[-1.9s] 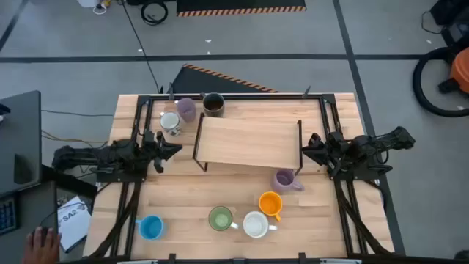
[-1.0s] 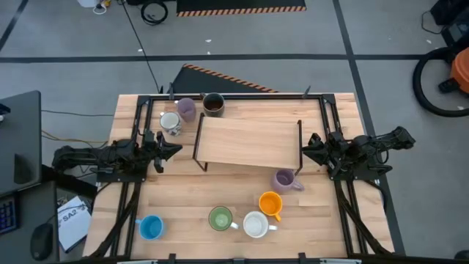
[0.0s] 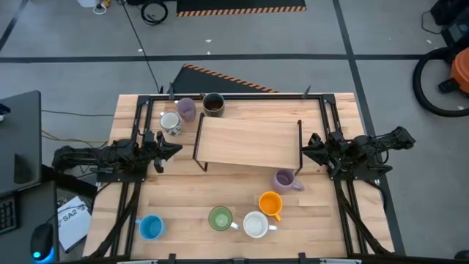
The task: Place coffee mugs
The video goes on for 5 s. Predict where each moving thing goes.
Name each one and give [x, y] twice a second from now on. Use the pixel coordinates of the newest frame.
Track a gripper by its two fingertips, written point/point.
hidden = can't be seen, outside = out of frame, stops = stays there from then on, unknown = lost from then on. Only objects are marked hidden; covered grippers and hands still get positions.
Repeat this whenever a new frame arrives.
robot's left gripper: [183, 147]/[183, 147] [181, 144]/[181, 145] [165, 128]/[165, 129] [158, 115]/[157, 115] [164, 120]/[164, 120] [175, 127]/[178, 128] [175, 126]/[179, 128] [175, 127]/[180, 130] [172, 124]/[176, 130] [172, 129]/[175, 135] [169, 135]/[170, 136]
robot's right gripper: [303, 151]/[301, 148] [303, 151]/[301, 148] [318, 128]/[316, 126] [330, 111]/[327, 110] [334, 99]/[333, 98] [331, 104]/[331, 103] [317, 112]/[317, 110] [310, 112]/[311, 110] [299, 118]/[300, 115] stops

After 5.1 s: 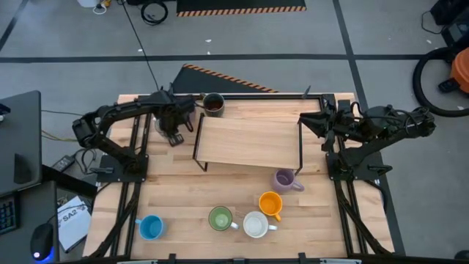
white patterned mug: [166, 125] [167, 107] [204, 107] hidden hidden [210, 133] [213, 134] [216, 123] [226, 119] [238, 117] [244, 117]
robot's left gripper: [168, 134]/[169, 135] [173, 113]/[174, 114] [199, 114]/[199, 115] [211, 151]/[211, 152] [205, 154]/[205, 156] [206, 151]/[205, 153] [206, 152]/[205, 153] [206, 141]/[205, 142] [211, 125]/[210, 126] [226, 124]/[225, 125] [244, 123]/[243, 124]
robot's right gripper: [298, 119]/[299, 115] [298, 119]/[299, 115] [298, 120]/[298, 117] [293, 128]/[293, 125] [289, 133]/[289, 129] stops

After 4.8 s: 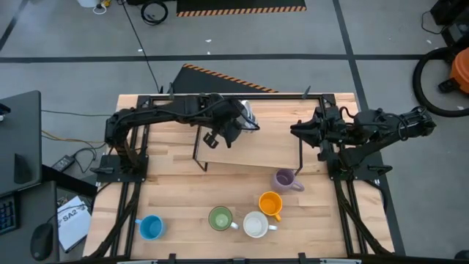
robot's left gripper: [236, 126]/[235, 127] [247, 120]/[246, 121] [234, 127]/[233, 128] [232, 128]/[231, 129] [233, 127]/[231, 130] [238, 124]/[234, 130] [241, 122]/[238, 129] [245, 123]/[243, 130] [248, 122]/[247, 129] [253, 119]/[253, 127] [254, 117]/[253, 124]

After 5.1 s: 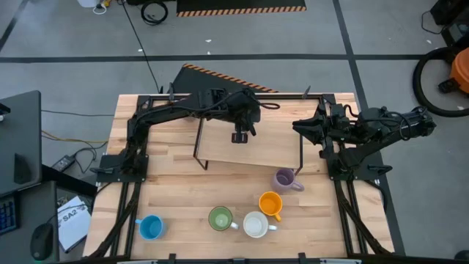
purple mug: hidden [187, 110] [187, 110] [187, 110] [187, 110] [187, 110] [188, 108] [192, 96] [200, 88] [217, 109] [216, 117]
robot's left gripper: [253, 115]/[252, 123] [223, 101]/[225, 108] [207, 94]/[209, 100] [191, 100]/[193, 105] [187, 109]/[189, 115] [187, 113]/[189, 118] [189, 113]/[191, 116] [183, 108]/[184, 109] [202, 96]/[202, 97] [212, 120]/[212, 121] [212, 127]/[211, 128]
robot's right gripper: [292, 127]/[292, 124] [292, 127]/[292, 124] [292, 125]/[292, 122] [293, 122]/[293, 119] [293, 119]/[294, 116] [293, 119]/[294, 116] [294, 118]/[294, 115] [294, 118]/[294, 115] [293, 121]/[293, 118] stops

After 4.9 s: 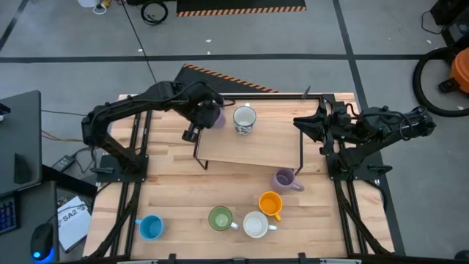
robot's left gripper: [211, 127]/[210, 128] [209, 128]/[208, 129] [210, 127]/[208, 129] [212, 125]/[209, 130] [214, 121]/[211, 129] [211, 116]/[209, 125] [210, 106]/[210, 115] [200, 94]/[205, 99] [202, 92]/[207, 94] [204, 93]/[209, 95] [197, 102]/[203, 104]
robot's right gripper: [293, 123]/[293, 120] [293, 123]/[293, 120] [293, 123]/[293, 120] [293, 123]/[293, 120] [293, 123]/[293, 120] [293, 123]/[293, 120] [293, 122]/[293, 119] [294, 120]/[294, 117] [293, 118]/[294, 115] [291, 110]/[293, 107] [277, 106]/[278, 104]

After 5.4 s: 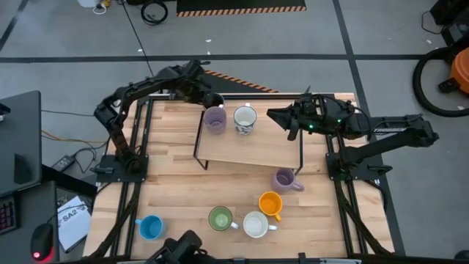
dark teal mug: [213, 105] [211, 105] [209, 106] [205, 100] [210, 113] [214, 126] [218, 139] [212, 155] [211, 154] [214, 155] [218, 151]
robot's left gripper: [200, 104]/[206, 105] [201, 107]/[207, 108] [202, 106]/[204, 107] [197, 99]/[199, 99] [200, 70]/[201, 71] [219, 75]/[219, 77] [219, 124]/[218, 126] [217, 143]/[215, 145] [220, 143]/[218, 145] stops
robot's right gripper: [267, 112]/[267, 110] [268, 111]/[268, 109] [268, 111]/[268, 109] [268, 111]/[268, 109] [268, 112]/[268, 109] [275, 119]/[275, 116] [292, 115]/[292, 112] [288, 125]/[287, 122] stops

